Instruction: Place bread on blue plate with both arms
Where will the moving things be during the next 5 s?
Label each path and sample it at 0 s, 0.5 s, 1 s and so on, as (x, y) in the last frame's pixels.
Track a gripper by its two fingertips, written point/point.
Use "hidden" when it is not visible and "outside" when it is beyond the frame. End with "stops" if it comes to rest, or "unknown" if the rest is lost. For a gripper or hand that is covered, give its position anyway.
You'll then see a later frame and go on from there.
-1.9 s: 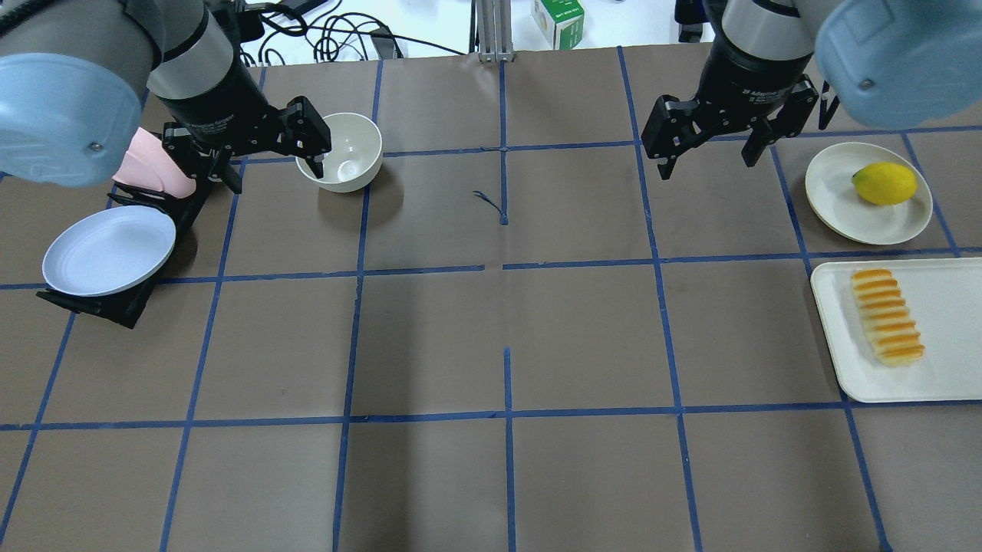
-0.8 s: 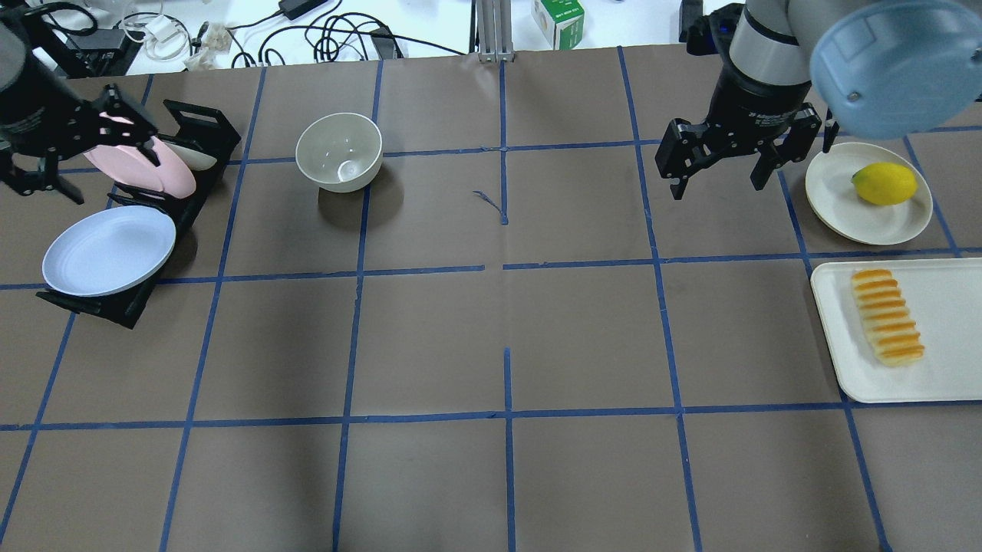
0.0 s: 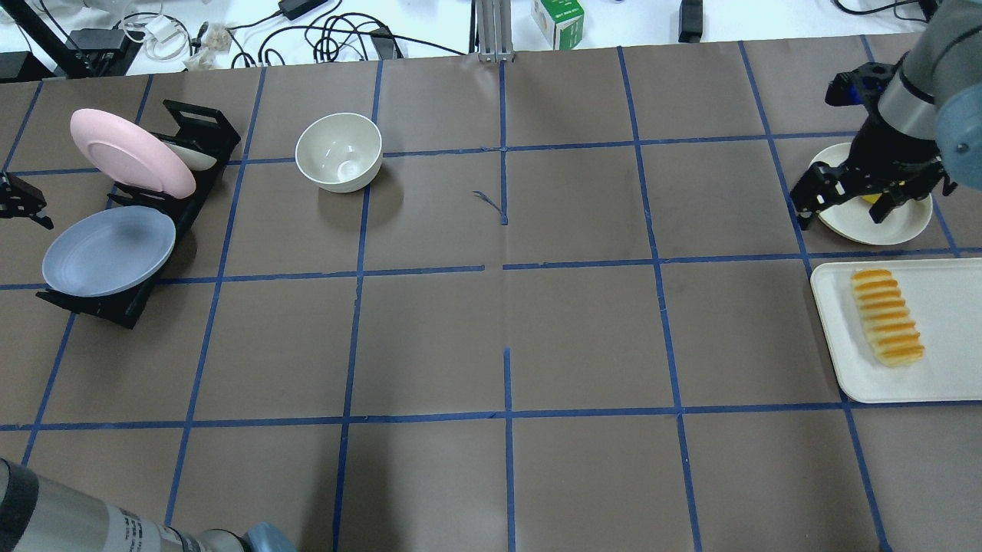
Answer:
blue plate: (109, 251) (108, 251) (106, 252) (104, 252) (107, 246) (202, 207) (360, 165) (414, 195) (465, 226) (503, 250) (503, 250)
striped bread loaf: (887, 316) (887, 316) (887, 316) (887, 316) (887, 316) (887, 316) (891, 319) (881, 299) (870, 278) (830, 257) (699, 233)
robot's left gripper: outside/(48, 223) (21, 282)/(62, 259) (48, 276)/(51, 274) (38, 272)/(38, 272) (35, 267)/(35, 267) (132, 227)/(132, 227) (294, 178)/(294, 178) (396, 215)/(396, 215) (439, 242)/(445, 241) (412, 230)/(453, 221) (345, 213)/(406, 203)
robot's right gripper: (801, 223)/(869, 218) (861, 253)/(927, 246) (875, 281)/(936, 273) (867, 304)/(924, 297) (860, 307)/(914, 299) (855, 308)/(908, 299) (867, 305)/(897, 301) (892, 281)/(908, 279) (879, 248)/(890, 247) (841, 230)/(850, 230) (714, 204)/(723, 203)

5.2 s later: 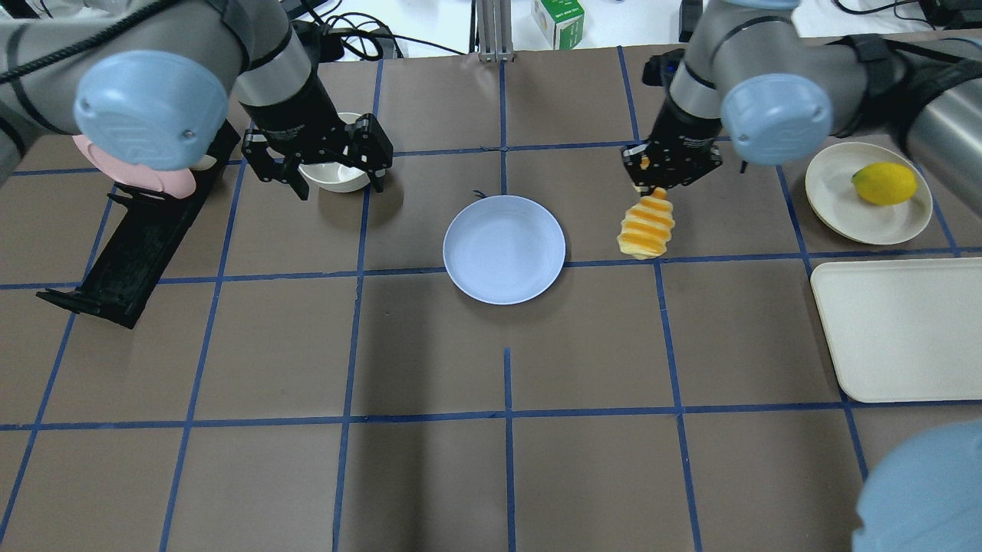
striped bread loaf: (646, 224) (560, 229) (521, 255) (518, 259) (522, 256) stops
robot's left gripper: (313, 196)/(381, 187) (289, 165)/(362, 157) (290, 167)/(363, 160) (288, 169)/(361, 161) (284, 170)/(357, 163) stops
robot's right gripper: (648, 199)/(656, 199) (551, 208)/(559, 209) (522, 237)/(531, 238) (502, 238)/(539, 242) (510, 203)/(564, 210) (602, 146)/(670, 147) (694, 131)/(776, 121) (683, 141)/(763, 139) (681, 135)/(760, 132) stops

